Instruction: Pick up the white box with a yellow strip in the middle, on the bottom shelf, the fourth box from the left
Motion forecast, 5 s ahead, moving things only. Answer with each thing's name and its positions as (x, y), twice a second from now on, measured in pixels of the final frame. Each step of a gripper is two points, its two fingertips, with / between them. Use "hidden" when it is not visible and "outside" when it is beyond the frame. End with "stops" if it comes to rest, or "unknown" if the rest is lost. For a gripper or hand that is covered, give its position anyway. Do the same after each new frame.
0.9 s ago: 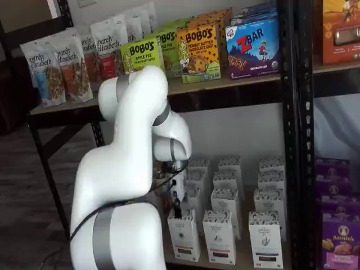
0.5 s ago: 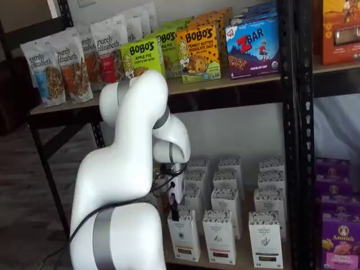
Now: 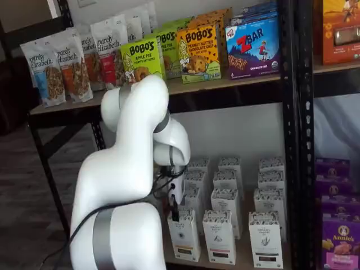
white box with yellow strip: (184, 235) (184, 235) (184, 235) (184, 235) (184, 235) (184, 235) (184, 236) (183, 237) (183, 238) (181, 239) (179, 241)
gripper: (175, 215)/(180, 201) (177, 216)/(182, 202) (179, 217)/(183, 203) (180, 219)/(185, 206) (180, 223)/(185, 208) (180, 223)/(184, 211) (180, 223)/(184, 213) (180, 223)/(183, 214) (180, 224)/(183, 216) (178, 227)/(181, 219) (176, 227)/(179, 218)

